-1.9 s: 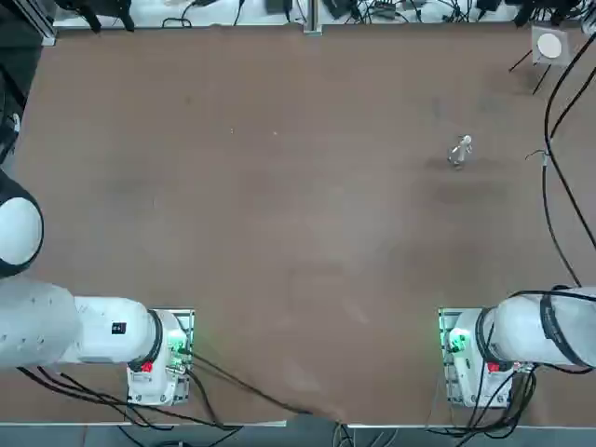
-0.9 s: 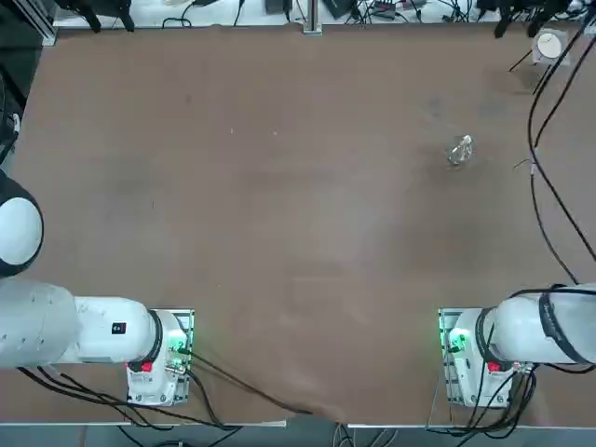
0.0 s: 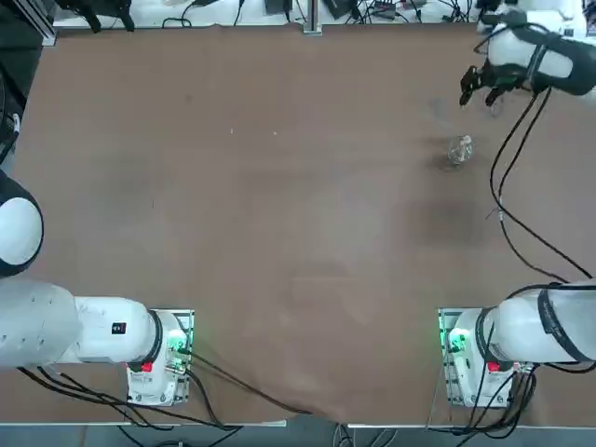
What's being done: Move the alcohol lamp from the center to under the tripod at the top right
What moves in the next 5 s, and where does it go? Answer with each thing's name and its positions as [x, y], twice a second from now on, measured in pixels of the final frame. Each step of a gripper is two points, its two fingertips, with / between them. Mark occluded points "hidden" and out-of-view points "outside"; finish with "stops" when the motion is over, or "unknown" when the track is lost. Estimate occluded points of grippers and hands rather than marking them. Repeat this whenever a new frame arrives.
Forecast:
glass alcohol lamp: [460, 152] [460, 152] [460, 152] [460, 152] [460, 152] [460, 152] [460, 152] [464, 148] [488, 126] [515, 102] [521, 91]
right gripper: [463, 104]/[488, 105] [457, 120]/[481, 121] [456, 129]/[480, 130] [456, 136]/[479, 136] [456, 142]/[477, 142] [457, 145]/[473, 145] [458, 146]/[471, 146] [461, 143]/[473, 143] [486, 121]/[498, 123] [515, 94]/[527, 98] [520, 83]/[532, 88]

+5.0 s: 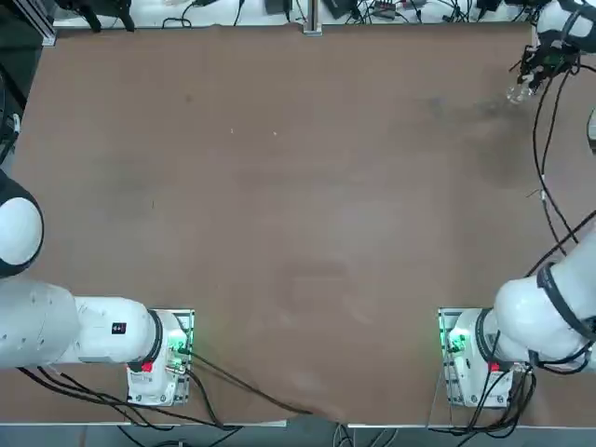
right gripper: [520, 83]/[532, 88] [521, 84]/[533, 90] [520, 86]/[532, 92] [519, 87]/[532, 93] [517, 81]/[537, 90] [515, 82]/[537, 93] [514, 88]/[536, 98] [512, 95]/[533, 105] [508, 106]/[525, 114] [509, 112]/[518, 117] [510, 113]/[516, 117]

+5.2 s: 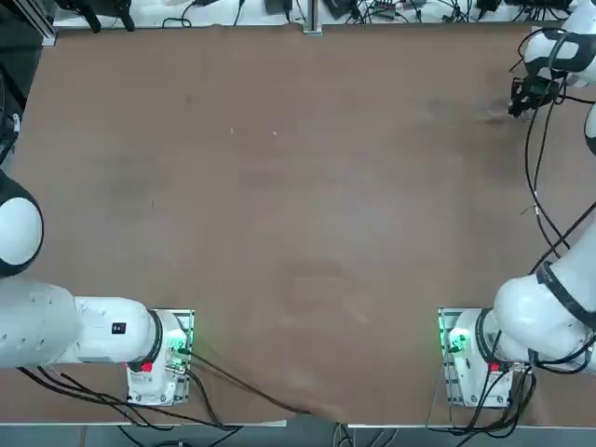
glass alcohol lamp: [521, 99] [521, 98] [521, 95] [524, 88] [526, 82] hidden hidden hidden hidden hidden [530, 75]
right gripper: [510, 113]/[517, 117] [511, 112]/[518, 116] [513, 109]/[520, 113] [513, 103]/[520, 107] [513, 96]/[520, 100] [513, 93]/[519, 97] [512, 90]/[519, 95] [513, 86]/[520, 91] [514, 85]/[520, 90] [512, 85]/[520, 91] [516, 81]/[530, 91]

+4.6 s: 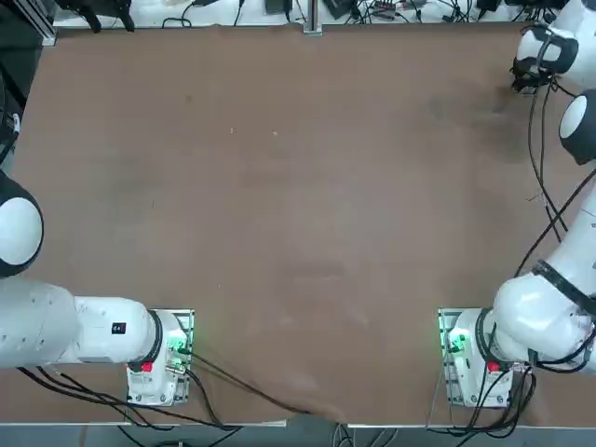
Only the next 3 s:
right gripper: [512, 86]/[521, 91] [517, 80]/[533, 90] [510, 52]/[539, 63] [515, 35]/[547, 40] [516, 26]/[551, 28] stops

